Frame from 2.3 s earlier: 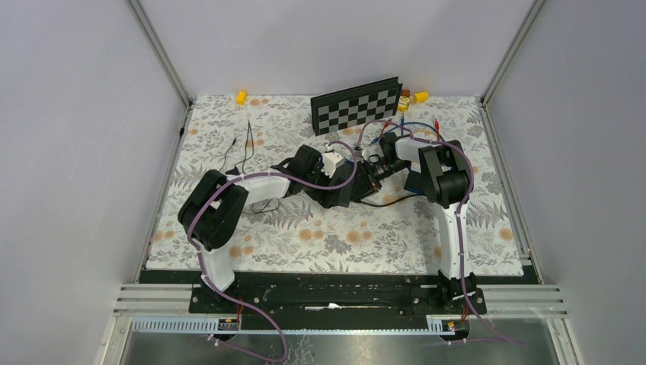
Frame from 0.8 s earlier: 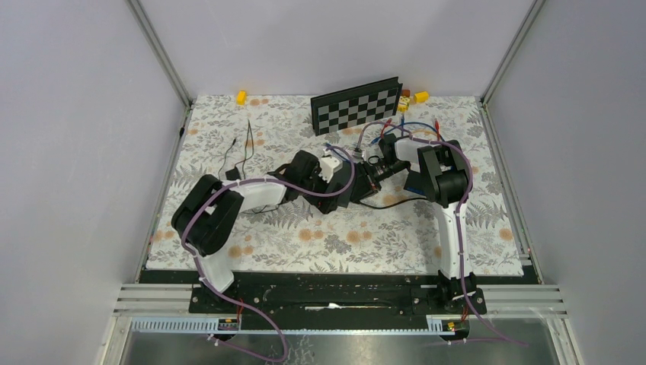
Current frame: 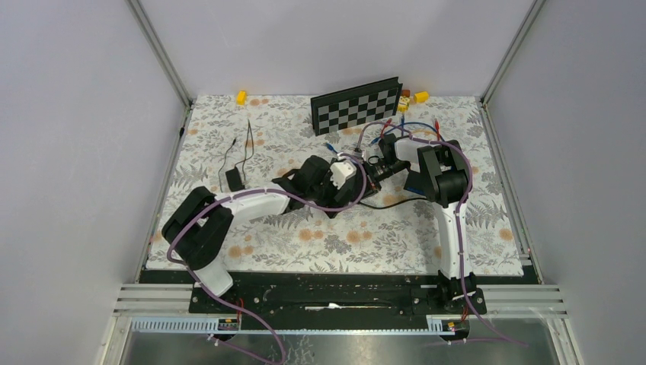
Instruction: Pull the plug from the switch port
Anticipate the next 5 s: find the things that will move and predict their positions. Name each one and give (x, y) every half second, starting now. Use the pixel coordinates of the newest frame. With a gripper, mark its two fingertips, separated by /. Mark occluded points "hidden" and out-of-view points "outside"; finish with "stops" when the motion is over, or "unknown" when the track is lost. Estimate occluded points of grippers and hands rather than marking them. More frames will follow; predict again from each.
left gripper: (345, 206)/(356, 179) (361, 201)/(349, 169) (365, 199)/(347, 167) stops

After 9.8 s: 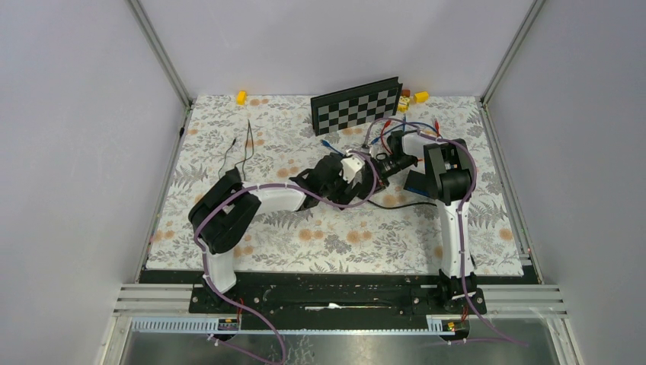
black ethernet cable: (420, 211) (421, 217) (422, 215) (423, 214) (423, 214) (423, 214) (421, 211) (416, 194) (413, 132) (409, 138) (408, 140)
left gripper: (360, 185)/(340, 159) (357, 181)/(336, 156) (356, 182)/(336, 156) (337, 193)/(324, 167) (333, 190)/(319, 167) (333, 190)/(318, 166) (331, 189)/(317, 166) (328, 186)/(314, 164) (316, 173)/(300, 155) (313, 170)/(296, 153) (321, 174)/(311, 154)
right gripper: (364, 197)/(358, 189) (366, 197)/(360, 191) (369, 190)/(363, 186) (373, 179)/(365, 177) (403, 199)/(393, 189) (426, 216)/(416, 206) (434, 214)/(425, 208) (431, 184)/(423, 178) (430, 125)/(422, 119) (413, 131)/(405, 125) (404, 149)/(391, 137)

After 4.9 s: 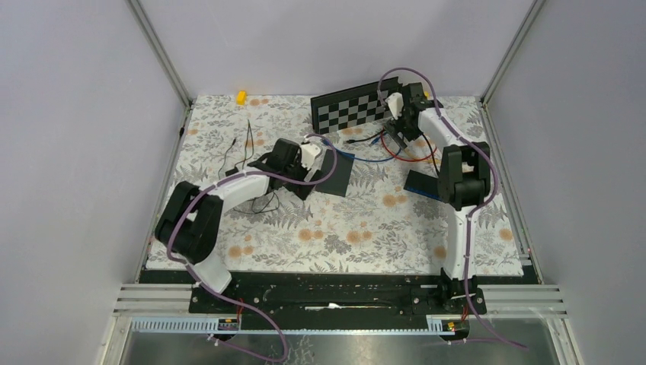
flat black network switch: (335, 172) (335, 172) (335, 173) (340, 178) (351, 201) stops
small black and blue switch: (427, 186) (427, 186) (427, 186) (427, 186) (427, 186) (427, 186) (427, 186) (427, 188) (431, 203) stops
left gripper: (320, 174)/(308, 154) (329, 174)/(330, 152) (334, 168)/(340, 147) (338, 172)/(345, 152) (338, 200)/(353, 181) (335, 216)/(354, 190) (356, 225)/(363, 199) (360, 229)/(363, 201) (355, 228)/(357, 200) (354, 231)/(353, 201) (354, 233)/(352, 201)
right gripper: (405, 147)/(391, 134) (399, 162)/(390, 154) (391, 178)/(382, 176) (390, 182)/(380, 184) (402, 179)/(392, 180) (411, 175)/(400, 177) (420, 165)/(408, 167) (417, 176)/(405, 178) (417, 190)/(404, 194) (426, 186)/(414, 190) (445, 185)/(436, 185)

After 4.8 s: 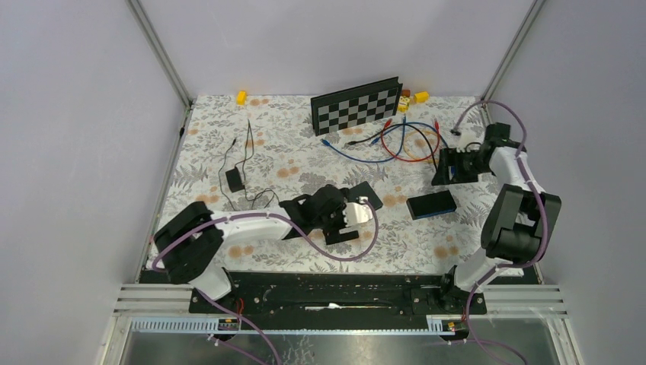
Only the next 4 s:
left gripper: (358, 235)/(355, 203) (346, 230)/(345, 199) (338, 227)/(338, 197) (361, 236)/(360, 206) (353, 219)/(350, 190) (324, 202)/(305, 172) (295, 185)/(260, 157) (274, 179)/(229, 160) (252, 173)/(197, 163)
right gripper: (443, 180)/(433, 184) (448, 193)/(442, 187) (452, 205)/(449, 190) (450, 208)/(447, 192) (448, 209)/(446, 192) (447, 209)/(445, 194) (448, 207)/(445, 195) (451, 203)/(448, 189) (454, 200)/(450, 183)

